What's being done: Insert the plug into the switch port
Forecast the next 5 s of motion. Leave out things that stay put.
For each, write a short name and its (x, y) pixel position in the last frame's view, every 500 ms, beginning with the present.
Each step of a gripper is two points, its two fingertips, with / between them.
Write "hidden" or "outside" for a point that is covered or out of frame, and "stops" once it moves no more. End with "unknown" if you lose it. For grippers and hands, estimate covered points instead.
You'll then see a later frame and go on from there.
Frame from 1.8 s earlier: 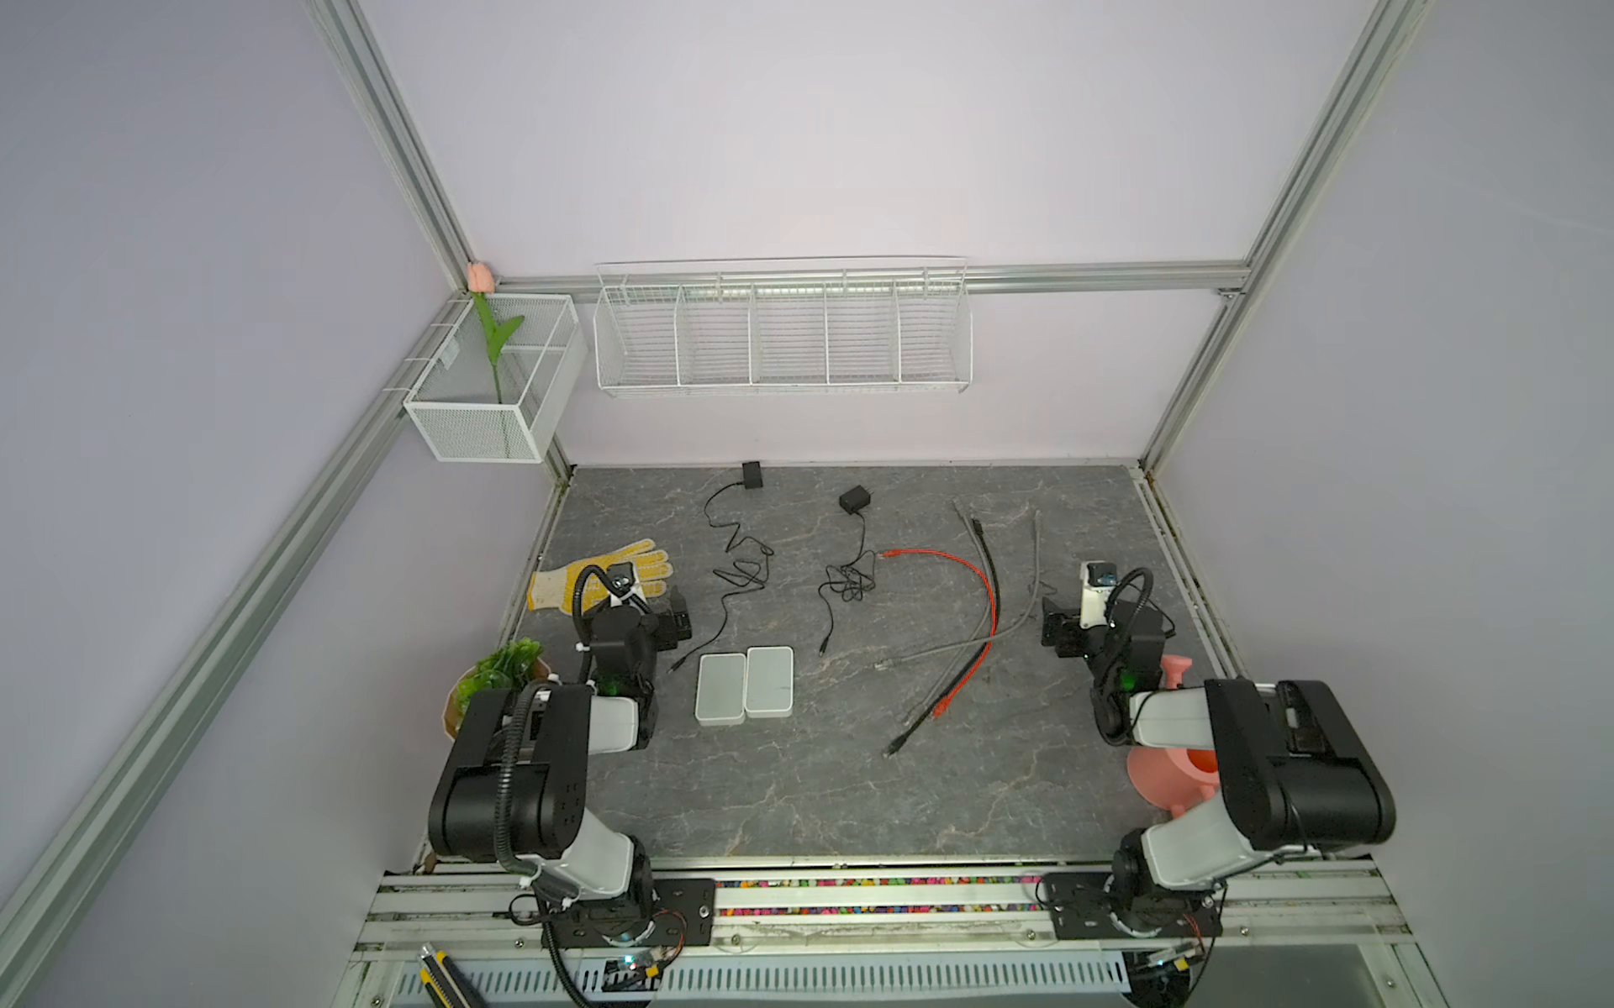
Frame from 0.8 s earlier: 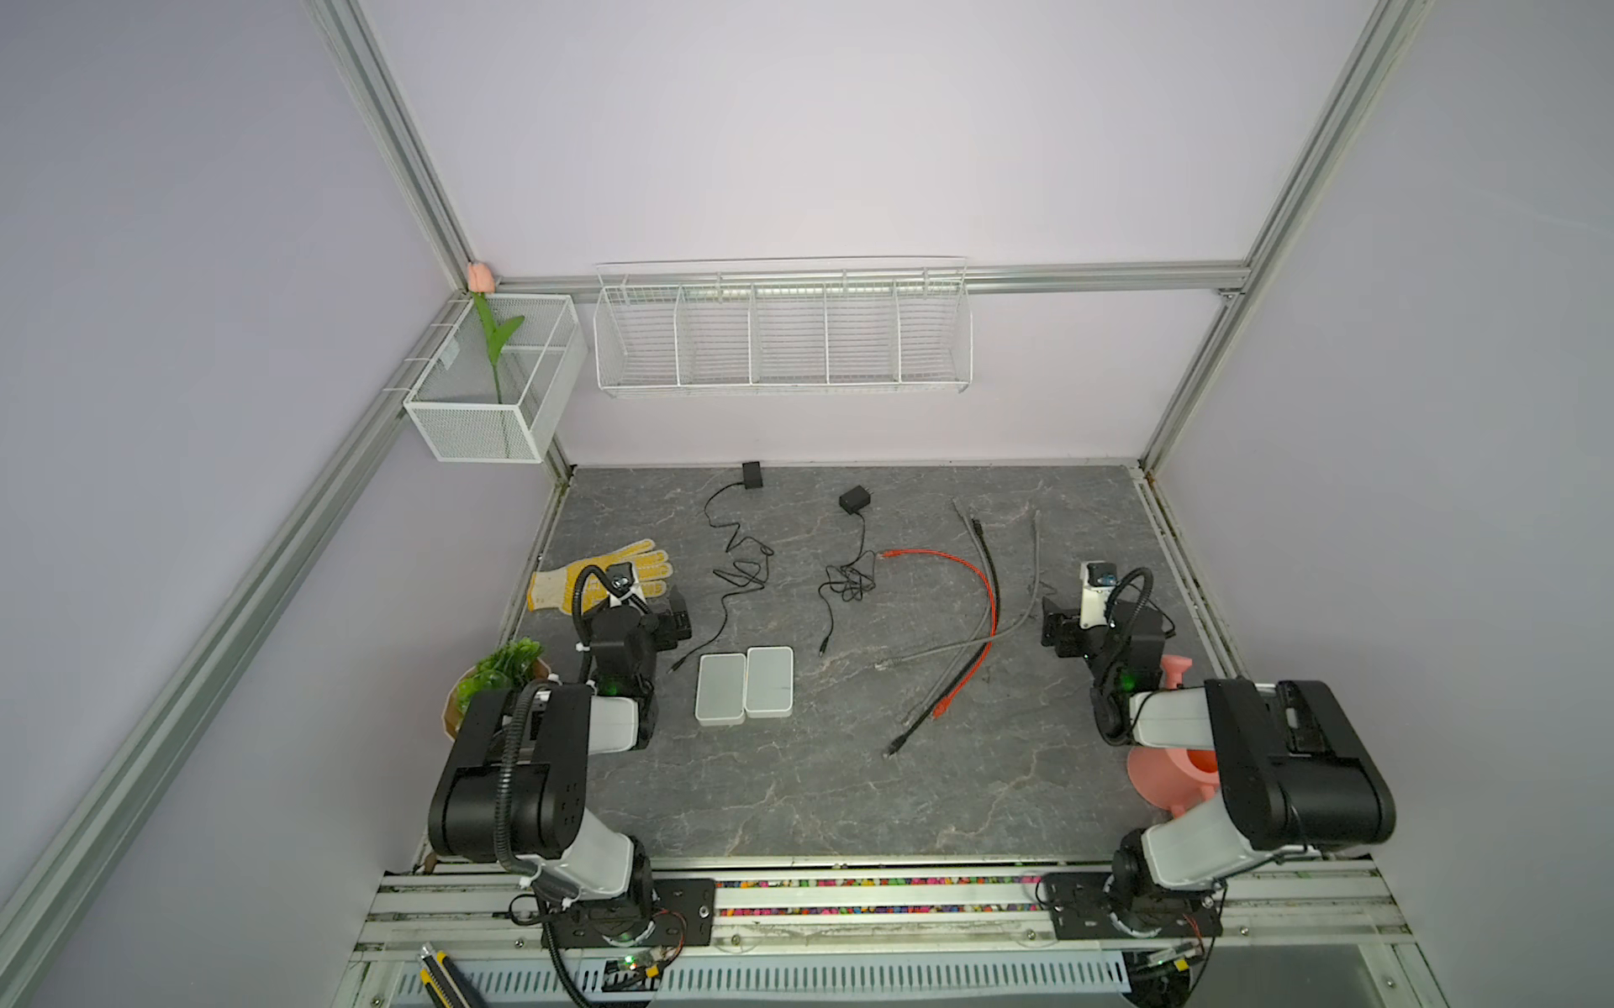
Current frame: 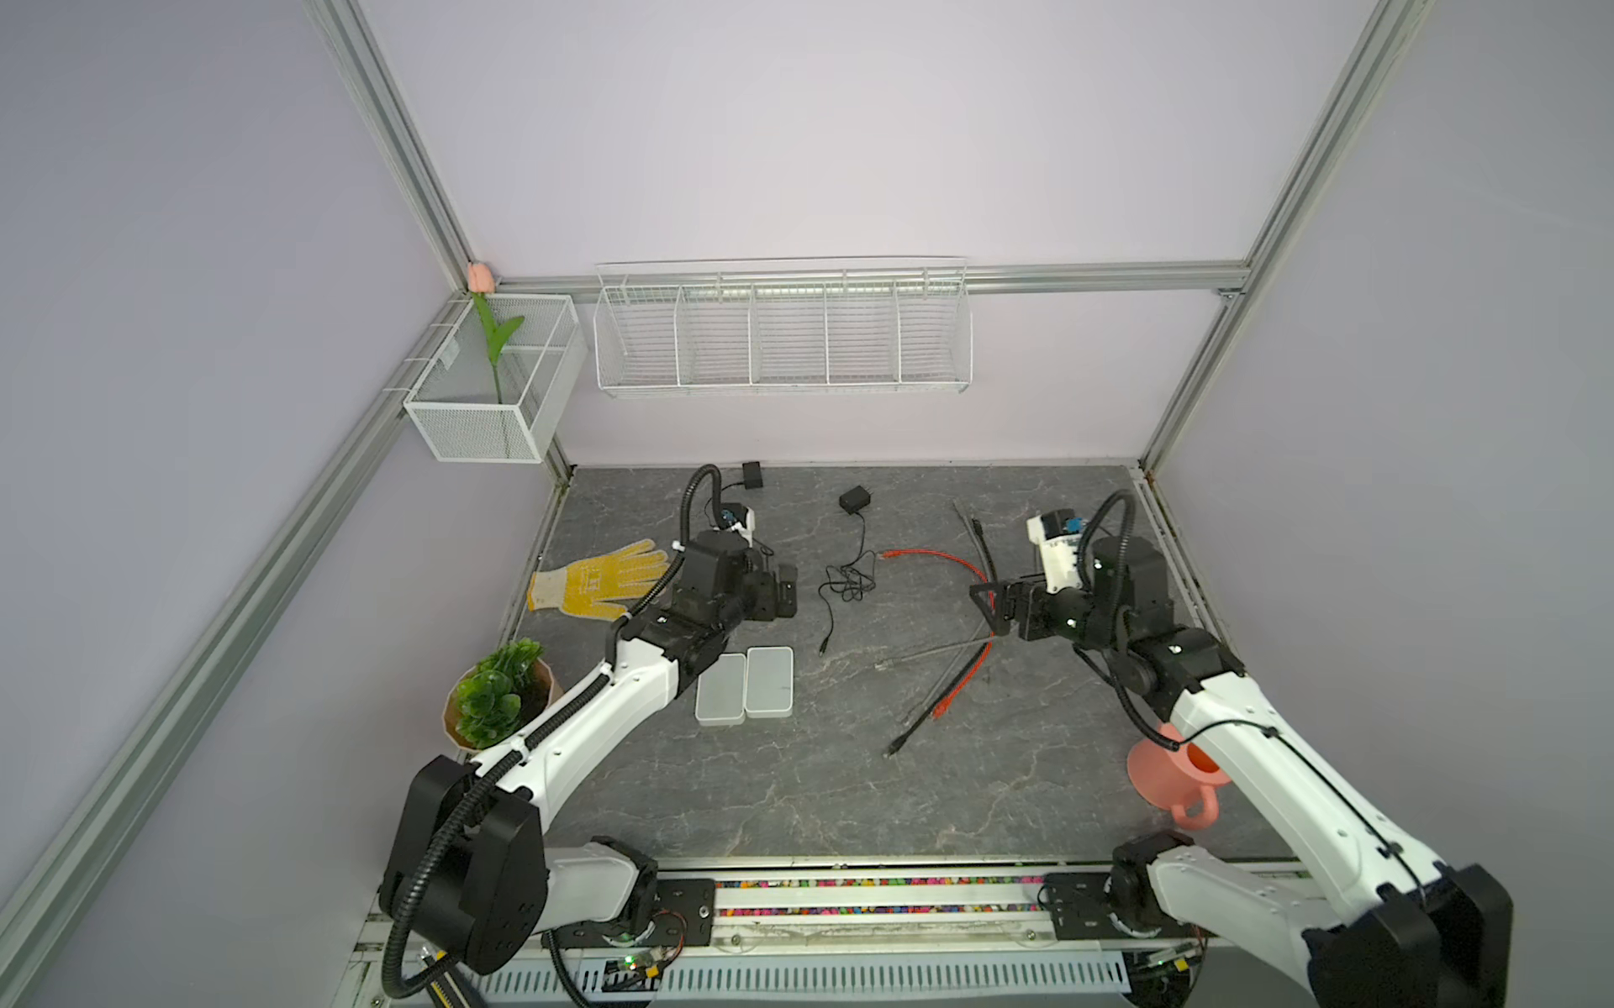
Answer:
white network switch: (769, 680) (769, 680) (769, 680) (769, 680) (769, 680) (768, 673) (767, 661) (768, 646) stops
left gripper: (789, 572)/(792, 610) (759, 587)/(767, 620) (746, 640)/(757, 670) (710, 635)/(724, 663) (688, 631)/(705, 659) (683, 629)/(700, 656) (681, 628)/(697, 654) (686, 622)/(701, 643) (698, 625)/(721, 629) stops
right gripper: (994, 630)/(971, 590) (931, 638)/(908, 607) (873, 643)/(855, 617) (799, 659)/(781, 630) (772, 694)/(751, 664) (779, 710)/(757, 679) (788, 703)/(765, 671) (806, 698)/(786, 667) (829, 687)/(811, 654) (838, 681)/(823, 646) (847, 680)/(830, 645)

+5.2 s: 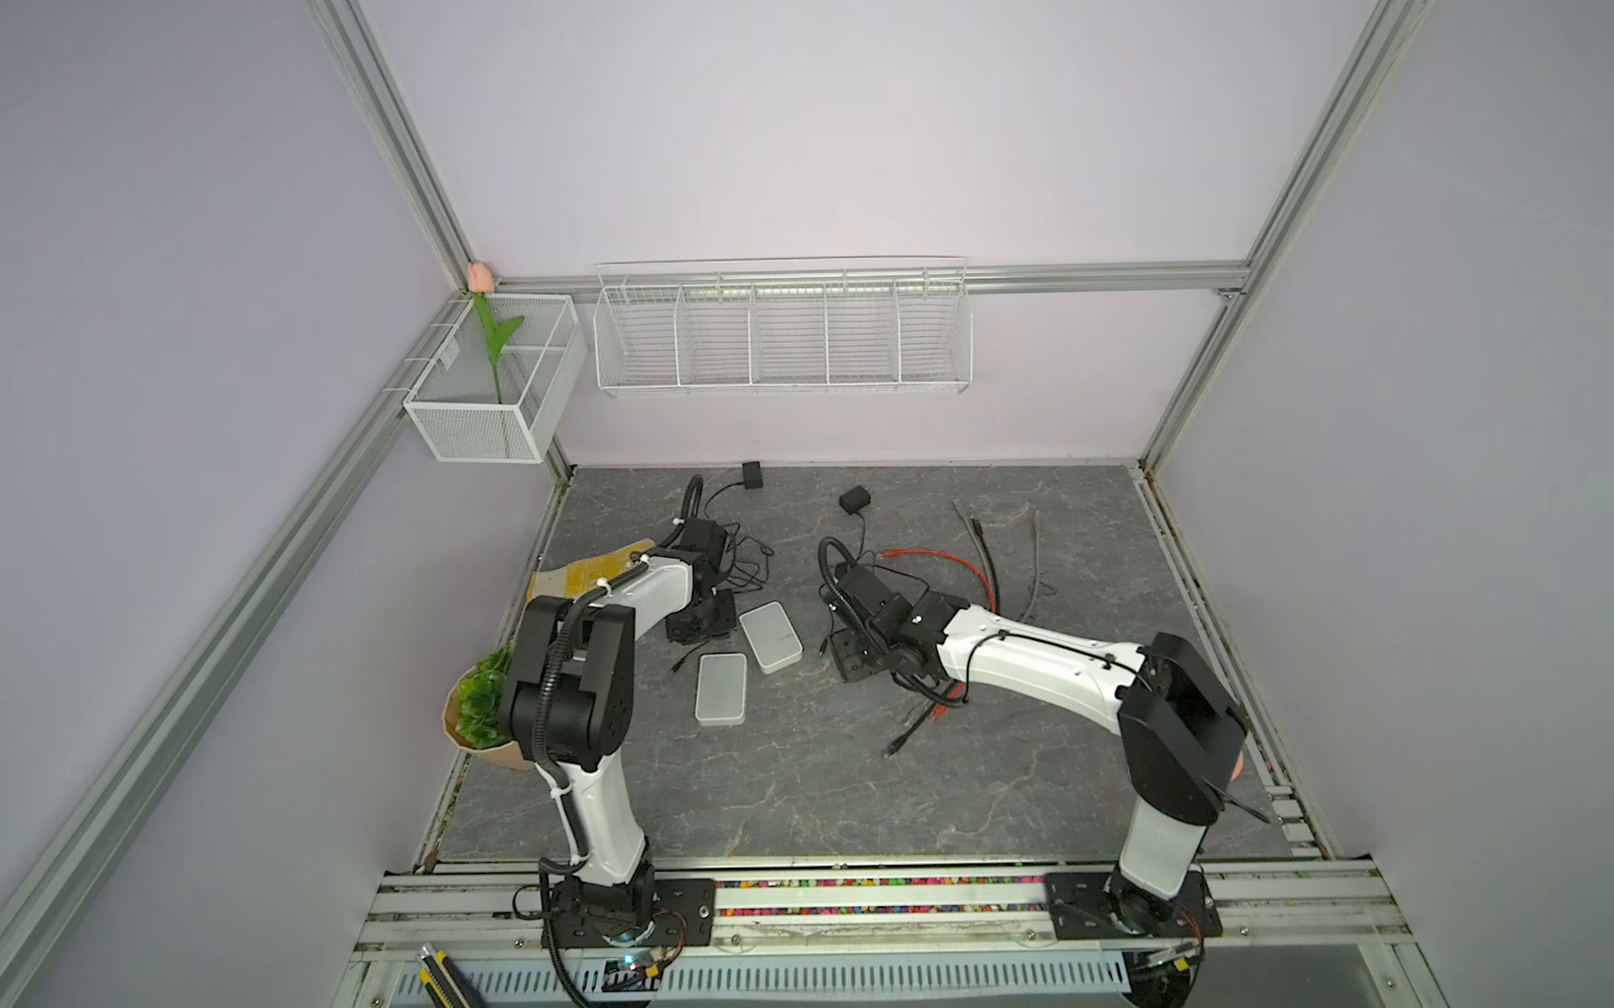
left gripper: (709, 633)/(721, 630) (714, 625)/(724, 622) (719, 547)/(729, 544) (749, 547)/(753, 554) (757, 542)/(759, 552) (759, 542)/(762, 552) (762, 542)/(764, 552) (762, 542)/(764, 552) (762, 542)/(764, 552) (762, 534)/(767, 557) (719, 539)/(736, 572)
right gripper: (850, 680)/(832, 645) (852, 675)/(835, 643) (857, 673)/(842, 638) (822, 653)/(795, 622) (790, 637)/(763, 613) (776, 619)/(756, 602) (770, 611)/(754, 597) (761, 603)/(751, 592) (753, 596)/(749, 588) (754, 592)/(751, 587) (784, 580)/(782, 572)

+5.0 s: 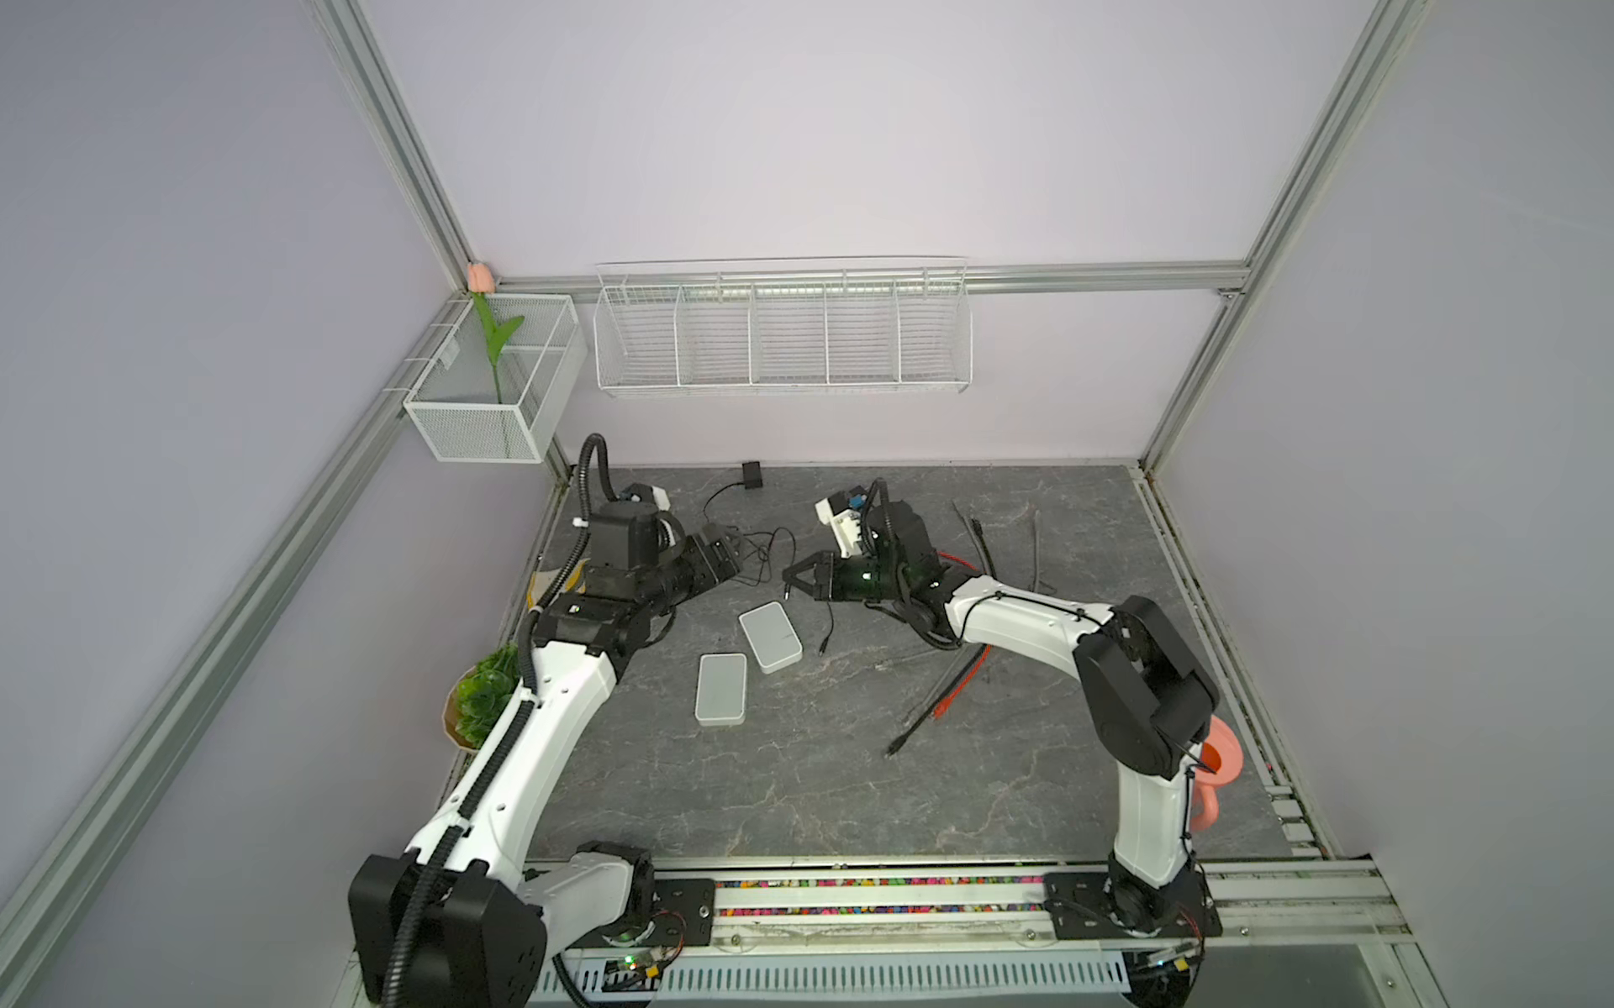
white network switch: (721, 688) (721, 688) (725, 690) (726, 690) (726, 687) (724, 647) (765, 661) (817, 668) stops
black power adapter with cord: (751, 532) (767, 527) (768, 528) (770, 528) (773, 525) (773, 525) (766, 533) (763, 545) (772, 552) stops
left gripper: (719, 539)/(736, 572) (749, 640)/(762, 675) (720, 683)/(758, 686) (706, 703)/(756, 690) (706, 701)/(755, 689) (710, 671)/(755, 664) (741, 688)/(787, 692) (790, 688)/(835, 704) stops
right gripper: (784, 580)/(782, 572) (807, 562)/(804, 554) (814, 571)/(811, 563) (818, 572)/(816, 565) (823, 565)/(820, 558) (830, 558)/(828, 550) (815, 569)/(813, 561) (805, 597)/(802, 589) (824, 611)/(822, 603) stops

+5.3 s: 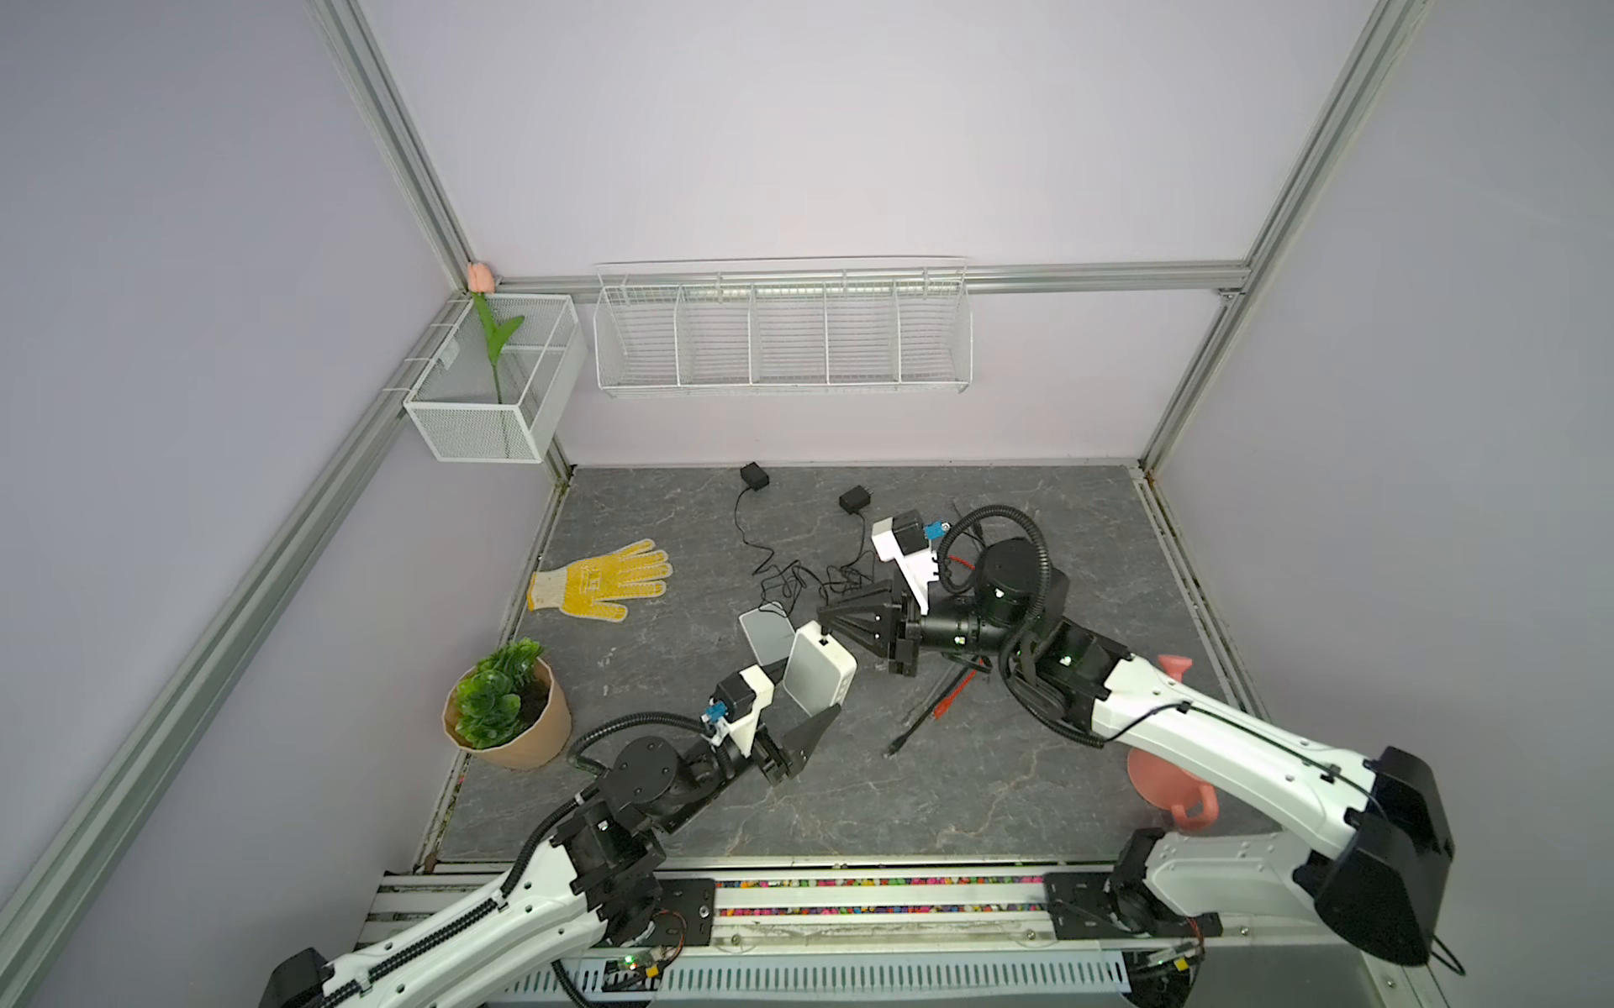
white network switch: (817, 670) (814, 667) (809, 667) (802, 671) (796, 673) (786, 671) (776, 668) (746, 648) (745, 687) (753, 724) (749, 743)
black power adapter with cord: (774, 559) (773, 559) (769, 559) (764, 559) (760, 561) (757, 564) (753, 564) (727, 556) (717, 579) stops
left gripper: (789, 690)/(837, 708) (786, 689)/(834, 705) (782, 689)/(830, 704) (776, 690)/(824, 705) (772, 690)/(820, 704) (764, 688)/(812, 701) (756, 684)/(801, 697) (726, 671)/(775, 671) (721, 698)/(769, 702) (727, 732)/(779, 737) (724, 746)/(784, 751)
right gripper: (820, 617)/(817, 610) (818, 617)/(815, 610) (811, 620)/(809, 613) (797, 627)/(795, 620) (788, 630)/(786, 622) (781, 630)/(778, 622) (775, 642)/(775, 628) (815, 671)/(829, 644) (861, 676)/(883, 650) (896, 710)/(913, 688) (895, 748)/(915, 733)

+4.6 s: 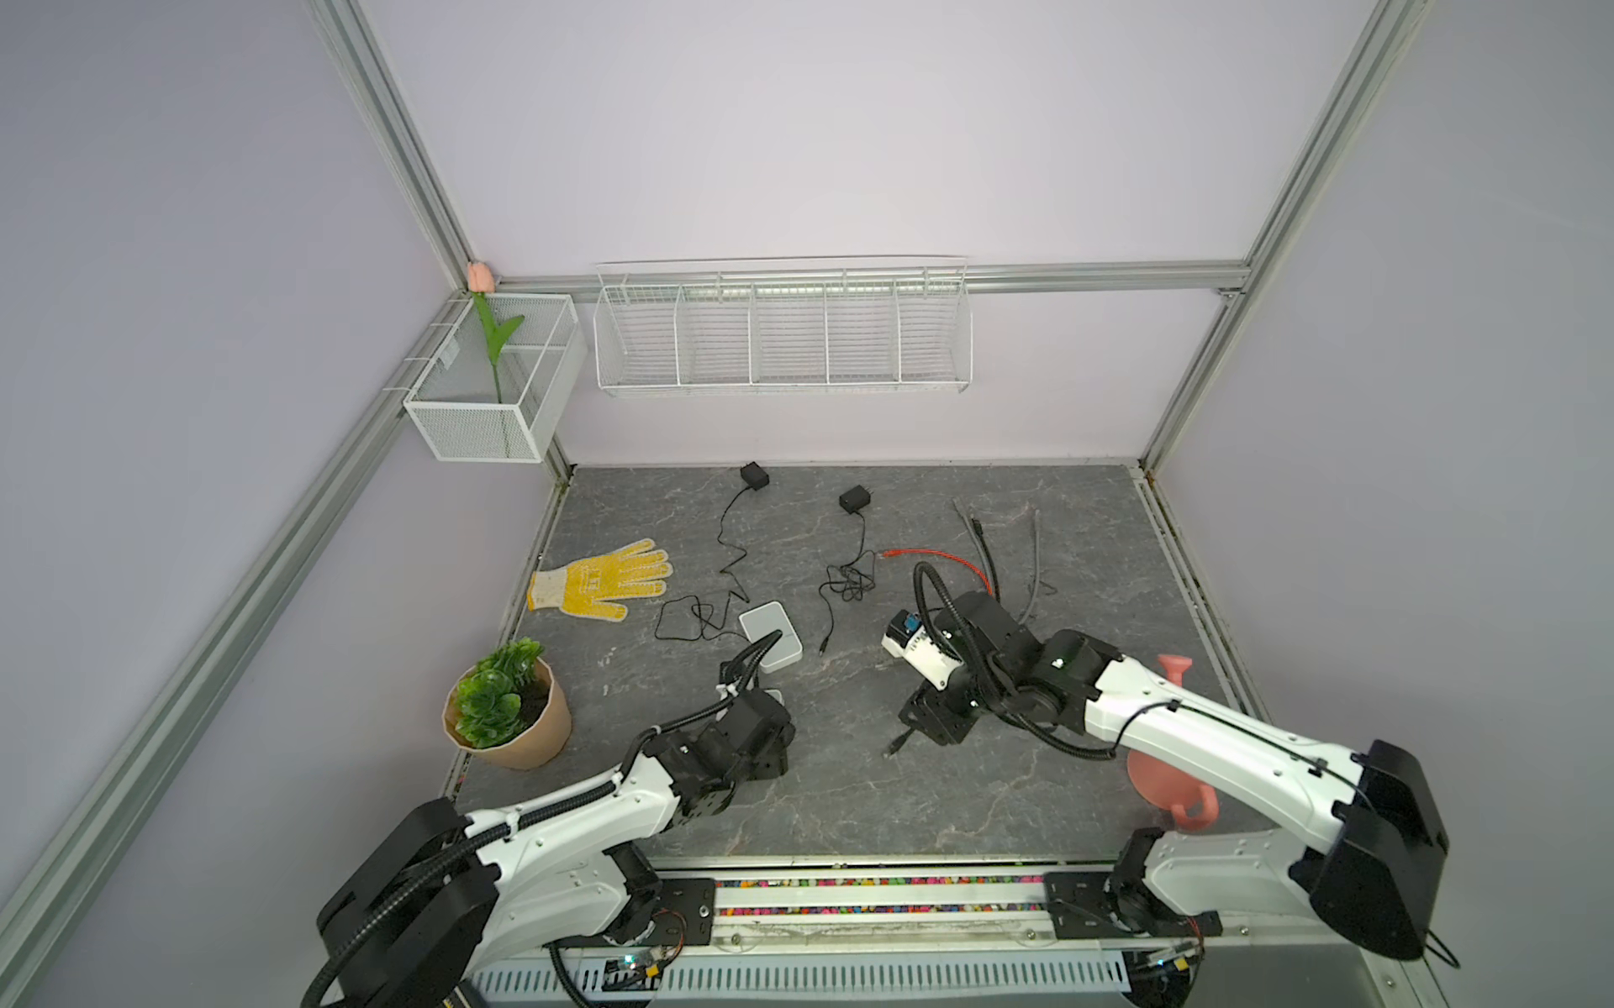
black ethernet cable: (978, 648) (978, 648) (978, 648) (978, 648) (978, 648) (978, 648) (978, 648) (978, 648) (968, 639) (950, 614) (948, 612)
left gripper: (729, 738)/(782, 743) (723, 745)/(783, 750) (723, 737)/(778, 741) (752, 710)/(790, 705) (758, 703)/(794, 702) (753, 699)/(787, 697) (751, 697)/(784, 694) (748, 696)/(781, 693) (743, 694)/(776, 691) (742, 692)/(776, 690) (786, 695)/(822, 692)
right gripper: (903, 718)/(918, 698) (895, 751)/(916, 739) (897, 759)/(923, 760) (908, 727)/(938, 734) (909, 734)/(937, 742) (901, 739)/(927, 746) (902, 741)/(920, 747) (899, 751)/(912, 755) (885, 722)/(896, 722) (888, 658)/(900, 659) (934, 648)/(951, 657)

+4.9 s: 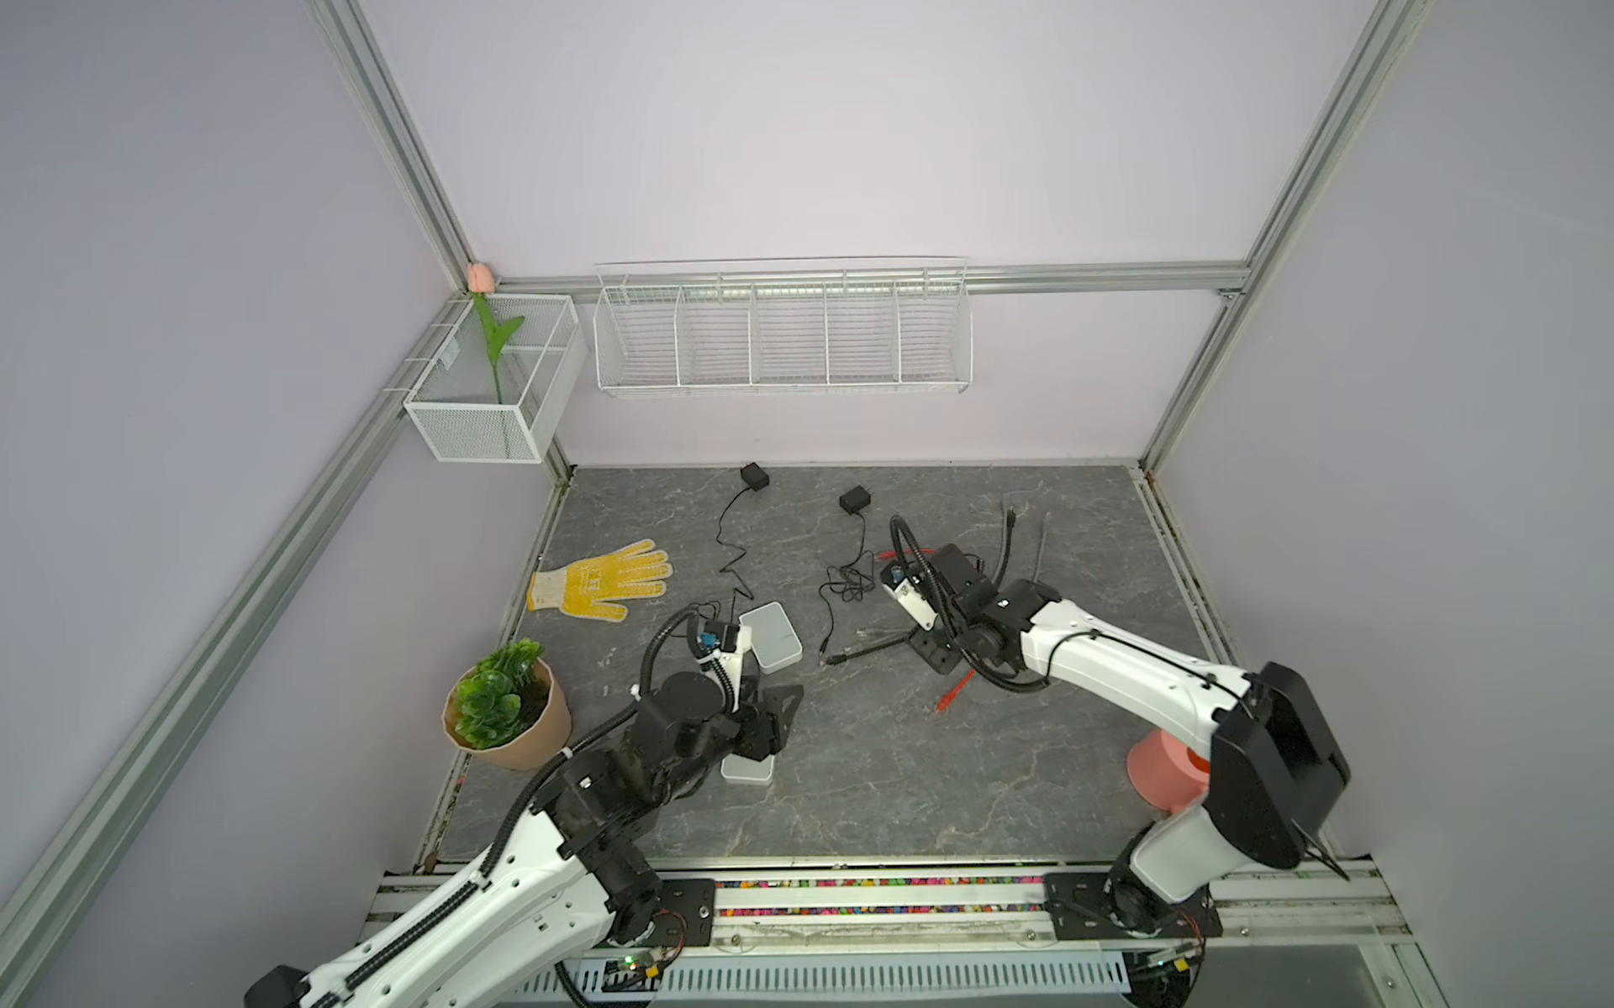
red ethernet cable: (976, 610) (976, 610) (976, 610) (974, 609) (977, 615) (974, 633) (961, 651) (952, 661) (951, 665) (937, 663) (925, 663)
left gripper: (764, 690)/(802, 690) (874, 714)/(904, 700) (944, 725)/(968, 703) (950, 715)/(968, 697) (957, 697)/(965, 688) (944, 692)/(949, 685) (921, 718)/(926, 711) (909, 737)/(914, 729) (908, 740)/(913, 731) (892, 725)/(889, 705) (868, 714)/(866, 688)
right gripper: (918, 648)/(938, 665) (1000, 648)/(1003, 626) (1051, 652)/(1043, 604) (1056, 659)/(1043, 607) (1058, 665)/(1034, 614) (1042, 707)/(998, 662) (995, 738)/(953, 710) (959, 742)/(930, 725) (941, 737)/(924, 724) (920, 730)/(911, 719) (904, 728)/(898, 718)

